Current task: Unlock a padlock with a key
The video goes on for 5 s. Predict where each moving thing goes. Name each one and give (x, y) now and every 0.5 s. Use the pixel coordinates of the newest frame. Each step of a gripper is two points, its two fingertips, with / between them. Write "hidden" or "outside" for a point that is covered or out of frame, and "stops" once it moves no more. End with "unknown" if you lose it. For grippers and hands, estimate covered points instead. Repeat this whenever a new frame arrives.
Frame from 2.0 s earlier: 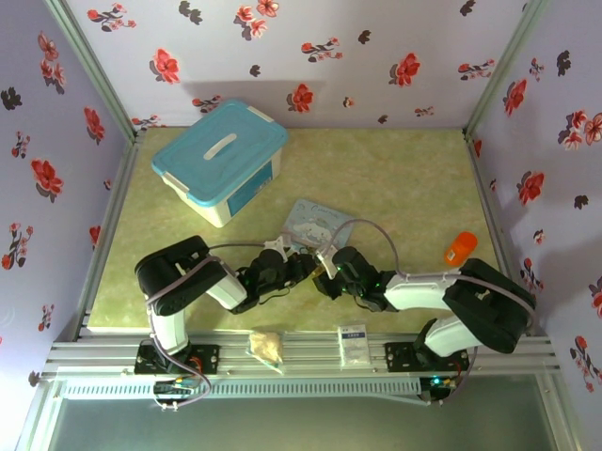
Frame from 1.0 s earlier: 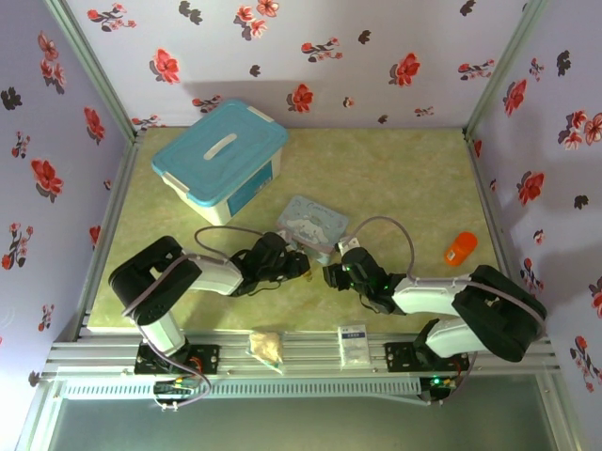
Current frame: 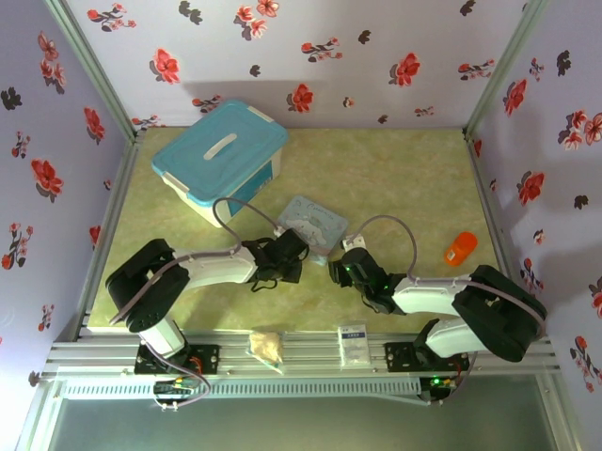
brass long-shackle padlock: hidden hidden hidden hidden (294, 266) (294, 266) (294, 266) (294, 266) (298, 266) (303, 265) (318, 260)
robot's left gripper: (289, 266)/(297, 268) (292, 267)/(299, 269) (287, 267)/(294, 270) (290, 271)/(299, 275) (280, 248)/(308, 256) (277, 240)/(301, 241) (270, 242)/(292, 241) (265, 246)/(287, 243) stops
robot's right gripper: (335, 261)/(351, 257) (337, 261)/(352, 257) (338, 260)/(353, 257) (339, 260)/(355, 257) (334, 260)/(360, 255) (307, 269)/(330, 262) (294, 268)/(315, 263) (285, 269)/(304, 264) (292, 271)/(307, 266) (307, 269)/(316, 267) (329, 268)/(335, 268)

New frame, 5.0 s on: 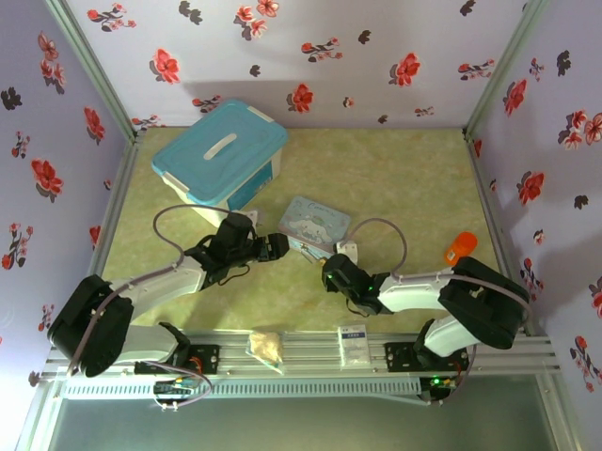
light blue cartoon tin box: (314, 229) (314, 229) (312, 224) (312, 222) (312, 221) stops
brass long-shackle padlock: (318, 260) (318, 260) (307, 259) (307, 259) (305, 258) (300, 258) (301, 257) (302, 257) hidden hidden (307, 255)
robot's left gripper: (266, 242)/(286, 239) (266, 242)/(287, 240) (266, 242)/(287, 240) (264, 246)/(285, 244) (264, 246)/(285, 244) (264, 246)/(285, 243) (260, 215)/(283, 211) (264, 226)/(284, 223) (257, 234)/(277, 231) (257, 237)/(276, 235) (262, 230)/(281, 228)
robot's right gripper: (329, 268)/(335, 268) (323, 266)/(333, 265) (311, 257)/(322, 254) (312, 261)/(325, 258) (310, 258)/(325, 254) (295, 268)/(310, 263) (315, 245)/(332, 244) (315, 244)/(334, 243) (302, 254)/(317, 252) (300, 256)/(310, 255) (306, 256)/(310, 256)

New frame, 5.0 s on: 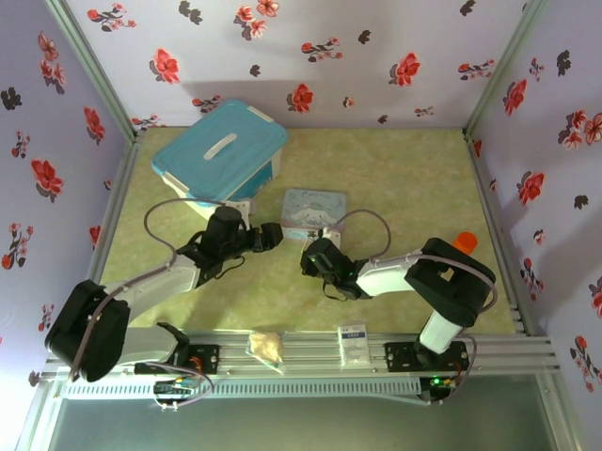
brass long-shackle padlock: (307, 255) (312, 256) (314, 250) (319, 246) (327, 241) (338, 242) (348, 248) (358, 255) (366, 260) (373, 264) (373, 264)
small metal keys on ring: hidden (307, 268) (304, 258) (308, 251) (316, 245) hidden hidden (349, 268) (357, 271) (372, 276) (372, 276)
robot's left gripper: (262, 229)/(281, 227) (274, 209)/(296, 211) (279, 212)/(300, 215) (282, 212)/(301, 214) (283, 211)/(300, 214) (281, 210)/(298, 212) (272, 207)/(294, 209) (267, 196)/(291, 198) (264, 197)/(288, 199) (255, 204)/(280, 205) (201, 212)/(234, 207)
robot's right gripper: (306, 256)/(310, 256) (312, 256)/(314, 257) (311, 249)/(313, 250) (317, 244)/(318, 245) (326, 238)/(327, 240) (336, 239)/(337, 241) (334, 244)/(335, 246) (339, 253)/(341, 255) (362, 262)/(369, 265) (371, 262)/(386, 265) (381, 212)/(416, 215)

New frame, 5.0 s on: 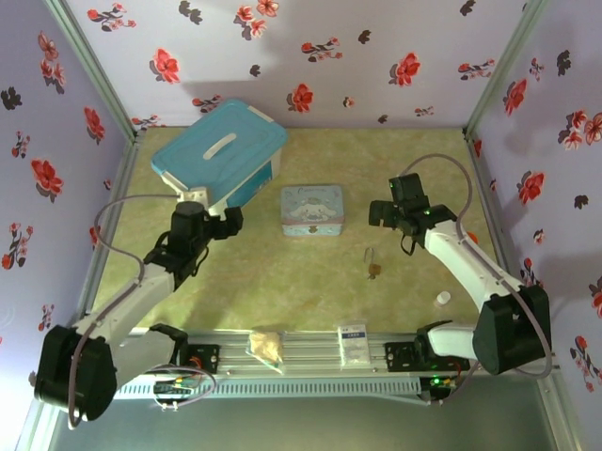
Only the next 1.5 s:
robot's left gripper: (202, 212)/(234, 207) (157, 220)/(193, 212) (147, 228)/(179, 217) (159, 210)/(191, 205)
robot's right gripper: (381, 212)/(415, 215) (405, 231)/(438, 235) (411, 208)/(444, 215) (410, 205)/(441, 213)

